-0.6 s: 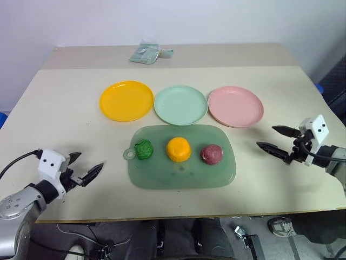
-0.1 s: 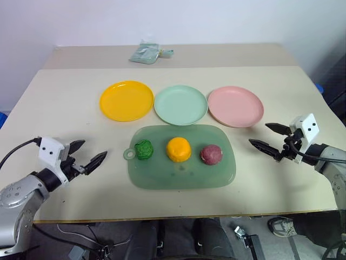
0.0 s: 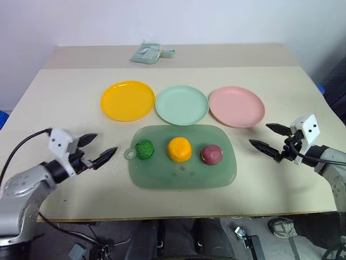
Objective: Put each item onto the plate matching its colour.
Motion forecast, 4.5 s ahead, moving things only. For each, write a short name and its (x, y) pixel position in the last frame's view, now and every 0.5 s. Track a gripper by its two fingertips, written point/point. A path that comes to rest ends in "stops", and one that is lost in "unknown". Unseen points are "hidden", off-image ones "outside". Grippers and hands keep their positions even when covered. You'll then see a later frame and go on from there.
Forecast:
green ball: (144, 149) (148, 140) (158, 121) (186, 100) (199, 102) stops
yellow ball: (180, 149) (182, 149) (184, 149) (184, 149) (186, 149) (185, 142) (183, 133) (183, 126) (147, 98) (136, 97)
left gripper: (98, 134)/(118, 147) (127, 129)/(141, 143) (157, 115)/(166, 128) (170, 97)/(179, 114) (181, 124)/(184, 140) (172, 121)/(176, 133) (167, 111)/(174, 125) (176, 118)/(182, 134) (141, 97)/(153, 105) (140, 107)/(152, 124)
right gripper: (265, 125)/(249, 140) (263, 133)/(247, 151) (259, 137)/(243, 156) (257, 134)/(239, 153) (257, 138)/(240, 157) (255, 136)/(238, 156) (252, 134)/(235, 153) (249, 135)/(232, 154) (245, 131)/(228, 150) (231, 136)/(215, 155)

